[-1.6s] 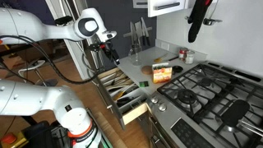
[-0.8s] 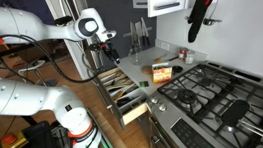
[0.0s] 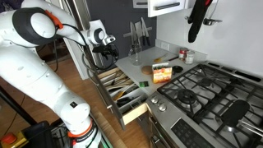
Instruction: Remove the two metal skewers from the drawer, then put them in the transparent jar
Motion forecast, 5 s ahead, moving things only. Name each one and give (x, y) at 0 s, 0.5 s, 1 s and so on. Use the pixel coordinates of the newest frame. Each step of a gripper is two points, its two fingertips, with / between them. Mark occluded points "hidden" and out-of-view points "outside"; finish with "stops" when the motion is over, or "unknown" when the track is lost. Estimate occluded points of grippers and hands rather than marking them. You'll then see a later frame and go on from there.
gripper: (117, 60)/(109, 60) (115, 63)/(106, 63) (112, 73)/(103, 73) (112, 75)/(103, 75) (114, 75)/(106, 75) (117, 76)/(109, 77) (118, 76)/(112, 77) (117, 77)/(113, 78) (116, 77)/(115, 77) (115, 75)/(115, 75) (115, 74)/(114, 74)

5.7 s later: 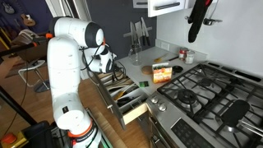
metal skewers: (116, 73) (118, 70) (119, 67) (120, 62) (122, 54) (123, 46) (125, 37) (126, 29) (128, 30) (130, 32) (132, 37)
gripper: (112, 70)/(112, 70) (114, 70)/(113, 70) (115, 64)/(115, 64) (117, 57)/(117, 57) (118, 54)/(118, 55) (122, 45)/(121, 45) (123, 35)/(123, 36) (127, 27)/(126, 27) (129, 25)/(129, 25) (130, 28)/(129, 28) (131, 33)/(131, 33)

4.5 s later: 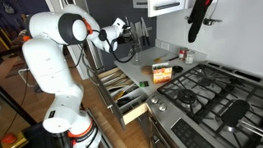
metal skewers: (130, 31) (132, 37) (134, 42) (135, 46) (135, 52) stops
gripper: (130, 28)/(129, 28) (131, 33)/(131, 33) (134, 34)/(133, 34) (136, 37)/(135, 37) (138, 36)/(134, 37) (139, 30)/(131, 33) (137, 32)/(129, 35) (135, 37)/(126, 40) (132, 39)/(124, 42) (127, 37)/(118, 40) (129, 39)/(121, 41)

